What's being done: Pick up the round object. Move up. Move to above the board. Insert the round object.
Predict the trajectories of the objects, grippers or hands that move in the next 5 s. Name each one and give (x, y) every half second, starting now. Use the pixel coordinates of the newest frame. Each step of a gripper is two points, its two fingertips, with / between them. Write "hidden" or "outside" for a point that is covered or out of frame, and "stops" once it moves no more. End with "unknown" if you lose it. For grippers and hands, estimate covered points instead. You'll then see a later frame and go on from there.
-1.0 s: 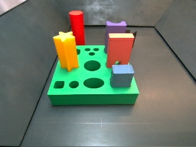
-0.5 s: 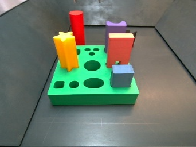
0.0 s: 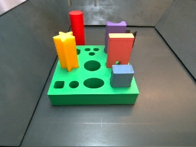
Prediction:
red cylinder peg: (78, 30) (78, 30) (78, 30) (78, 30) (77, 29) (76, 26) (74, 18) (74, 9) (73, 0) (86, 0) (98, 7)
gripper: (94, 6)/(72, 6) (90, 10)/(68, 11) (88, 20)/(67, 21) (83, 23)/(73, 23) (82, 23)/(72, 23) (81, 21)/(72, 22) (79, 9)/(69, 9) outside outside outside outside

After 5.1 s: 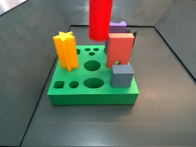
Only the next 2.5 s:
red cylinder peg: (100, 9) (94, 20) (90, 31) (91, 38) (91, 43) (93, 44)
gripper: outside (102, 8)/(88, 5) (99, 21)/(87, 17) (98, 29)/(88, 24) (98, 34)/(89, 29) (100, 45)/(94, 39)

